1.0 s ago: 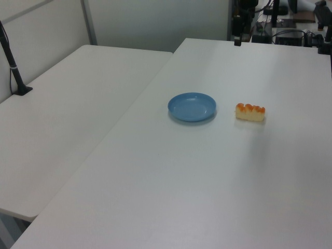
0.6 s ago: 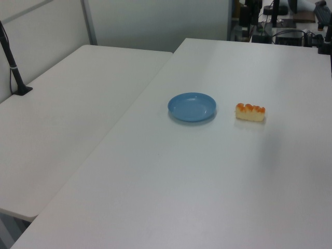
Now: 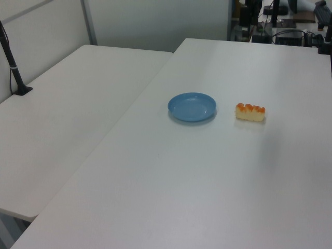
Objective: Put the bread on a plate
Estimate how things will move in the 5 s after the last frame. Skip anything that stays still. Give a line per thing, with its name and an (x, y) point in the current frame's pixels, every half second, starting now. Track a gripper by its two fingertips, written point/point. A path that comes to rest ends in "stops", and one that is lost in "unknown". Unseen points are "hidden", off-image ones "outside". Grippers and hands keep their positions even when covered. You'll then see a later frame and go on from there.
bread roll: (250, 113) (250, 113) (250, 113) (250, 113) (250, 113) (250, 113) (250, 113) (250, 113) (250, 113) (248, 108) (237, 90)
gripper: (254, 25)/(246, 37) (254, 25)/(246, 37) (254, 26)/(246, 37) (258, 26)/(250, 38) (269, 37)/(263, 50) (270, 64)/(263, 77) (266, 85)/(260, 98) (261, 98)/(255, 111) (256, 102)/(250, 115) (253, 109)/(251, 115) (242, 86)/(239, 91)

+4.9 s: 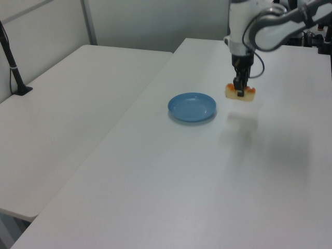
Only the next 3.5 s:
bread roll: (240, 93) (215, 72) (198, 86) (190, 93) (189, 104) (189, 107) stops
gripper: (244, 90)/(241, 96) (220, 70)/(215, 74) (200, 81)/(195, 85) (196, 92)/(189, 96) (200, 84)/(187, 95) (200, 72)/(186, 82) (238, 20)/(226, 31) (252, 12)/(242, 22)

